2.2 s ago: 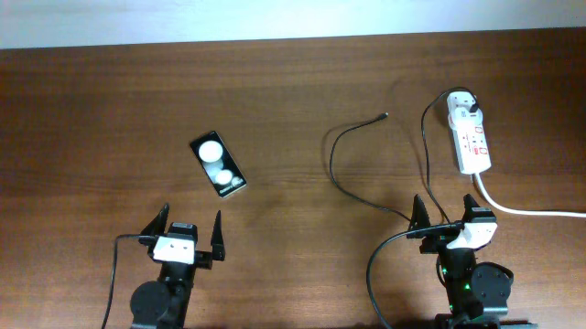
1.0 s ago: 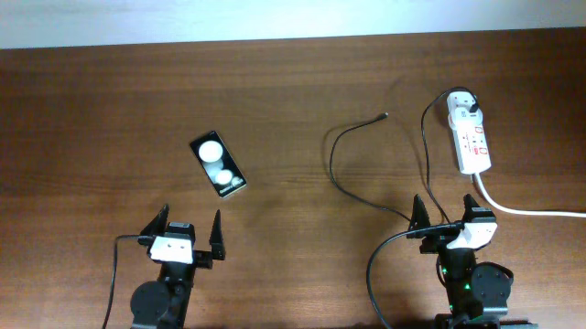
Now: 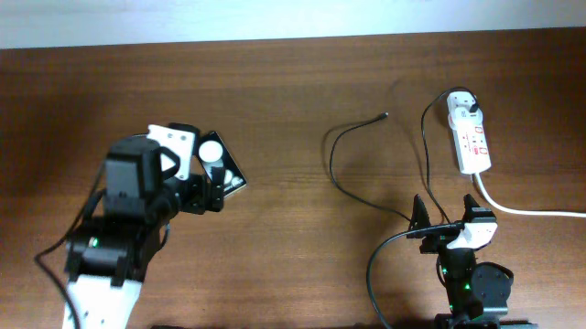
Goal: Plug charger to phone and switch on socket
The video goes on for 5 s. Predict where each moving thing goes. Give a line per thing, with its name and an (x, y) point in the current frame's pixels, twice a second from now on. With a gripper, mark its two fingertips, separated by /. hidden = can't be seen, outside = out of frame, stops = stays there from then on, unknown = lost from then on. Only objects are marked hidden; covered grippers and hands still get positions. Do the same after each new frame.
black smartphone: (218, 164) (218, 164) (218, 164) (218, 164) (218, 164) (217, 164) (214, 167) (216, 168) (224, 167) stops
robot's left gripper: (173, 163)/(223, 171) (173, 175)/(218, 157) (185, 164)/(226, 146) (198, 168)/(236, 152) (199, 173)/(234, 156) (198, 174)/(233, 156) (201, 172)/(227, 158) (204, 170)/(232, 163) (208, 161)/(236, 153) (213, 168)/(250, 160) (206, 171)/(244, 164)

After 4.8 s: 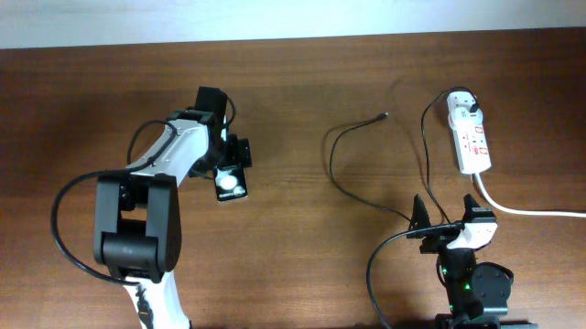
black smartphone: (228, 168) (228, 168) (230, 165) (218, 158) (213, 154) (233, 162) (254, 170) (268, 172) (276, 166) (279, 158) (281, 156)
robot's left gripper: (208, 171)/(246, 164) (212, 173)/(246, 167) (217, 168)/(246, 161) (184, 150)/(220, 140) (193, 159)/(228, 148) (222, 176)/(253, 162) (244, 175)/(272, 160) (260, 180)/(284, 162) (267, 173)/(290, 152) (271, 163)/(291, 140) (272, 162)/(291, 138)
robot's right gripper: (419, 196)/(466, 196) (419, 196)/(466, 196) (419, 196)/(466, 196) (419, 196)/(466, 196) (418, 196)/(466, 196) (419, 196)/(466, 196) (419, 196)/(466, 196) (419, 196)/(467, 196) (365, 244)/(372, 233) (358, 185)/(378, 189) (280, 163)/(295, 164)

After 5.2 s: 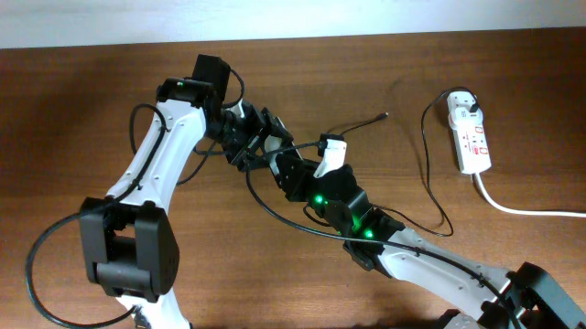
black smartphone: (282, 155) (280, 157) (279, 162) (274, 171) (272, 168) (269, 194) (271, 210) (271, 212) (270, 211) (270, 206) (277, 186)
black charger cable: (403, 171) (403, 171) (403, 171) (403, 171) (403, 171) (403, 171) (403, 171) (407, 178) (410, 186) (413, 186) (422, 188)
robot's left gripper: (272, 162)/(291, 138) (241, 147)/(269, 117) (199, 214)/(204, 187) (269, 172)/(271, 149) (268, 160)/(268, 158) (258, 183)/(258, 182) (270, 201)/(271, 200) (270, 203)/(271, 202) (269, 202)/(269, 202) (264, 199)/(264, 198) (278, 169)/(278, 168)
robot's right gripper: (277, 155)/(286, 157) (288, 156)/(288, 156) (300, 163)/(301, 163) (285, 174)/(285, 174) (284, 169)/(284, 172) (304, 181)/(334, 203) (365, 128)/(387, 144) (365, 128)/(365, 128) (365, 172)/(381, 175) (372, 177)/(378, 179) (381, 171)/(381, 172)

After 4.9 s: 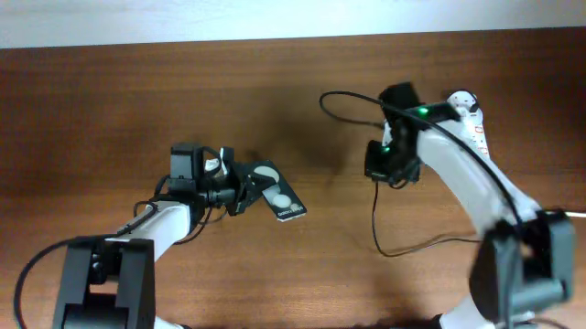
black smartphone: (276, 190) (284, 168) (292, 145) (289, 142) (288, 139) (287, 136) (284, 137) (281, 137) (280, 139) (279, 138) (283, 136)
black charger cable: (423, 187) (416, 193) (409, 199) (407, 198) (407, 199) (407, 199) (406, 198) stops
robot's left gripper: (273, 183)/(273, 182) (296, 133)/(296, 133) (295, 135)/(295, 135) (291, 134)/(291, 133) (290, 130)/(290, 130) (288, 127)/(288, 127) (288, 130)/(288, 129) (281, 128)/(281, 128) stops
robot's right gripper: (374, 179)/(374, 179) (340, 226)/(341, 226) (319, 219)/(319, 219) (311, 214)/(311, 214) (307, 213)/(308, 212) (315, 224)/(315, 224) (315, 212)/(315, 212) (313, 214)/(313, 213) (307, 212)/(308, 212) (304, 212)/(305, 212) (298, 212)/(298, 211)

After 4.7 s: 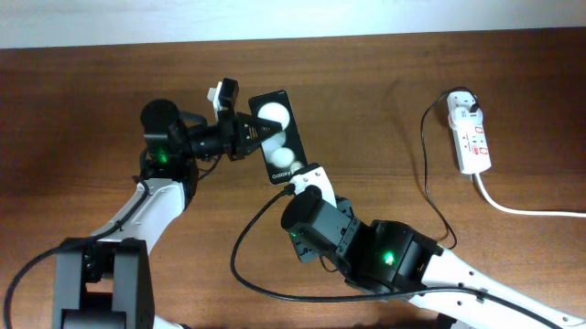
black smartphone: (278, 137) (286, 134) (288, 136) (286, 136) (311, 143) (341, 158) (330, 170) stops
black charger cable: (403, 196) (403, 196) (401, 195) (399, 193) (405, 197) (412, 204) (410, 209) stops
robot's left gripper: (281, 128)/(281, 128) (293, 139)/(293, 139) (290, 124)/(290, 124) (286, 129)/(286, 129) (325, 137)/(325, 137) (343, 161)/(344, 161) (319, 165)/(347, 157) (175, 145)/(219, 128) (61, 310)/(127, 281) outside outside
robot's right gripper: (302, 211)/(303, 211) (294, 205)/(302, 202) (301, 204)/(320, 197) (297, 196)/(297, 196) (400, 241)/(447, 218) (423, 259)/(476, 237) (411, 260)/(465, 242) (411, 264)/(464, 246) (402, 236)/(454, 221) (322, 209)/(378, 196) (372, 183)/(373, 183)

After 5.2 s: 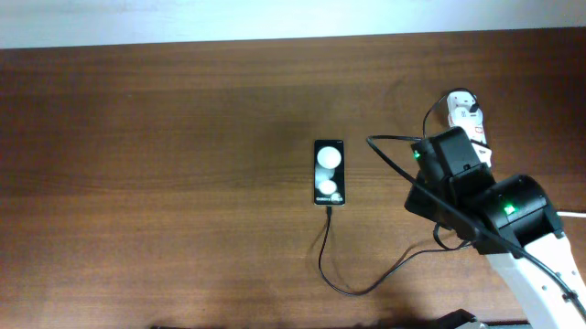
robot's left gripper: outside (121, 230)/(160, 206) (141, 219)/(184, 204) (142, 219)/(184, 204) (142, 219)/(184, 204) (142, 219)/(184, 204) (142, 219)/(184, 204) (142, 219)/(184, 204) (142, 219)/(184, 204) (143, 213)/(193, 208) (143, 213)/(193, 208)
robot's right gripper: (430, 196)/(430, 196) (426, 213)/(427, 213) (426, 213)/(426, 213) (473, 154)/(473, 154) (478, 129)/(478, 129) (482, 126)/(482, 126) (479, 127)/(479, 127) (473, 136)/(474, 136) (502, 180)/(502, 181) (481, 238)/(534, 275) (498, 238)/(553, 278)

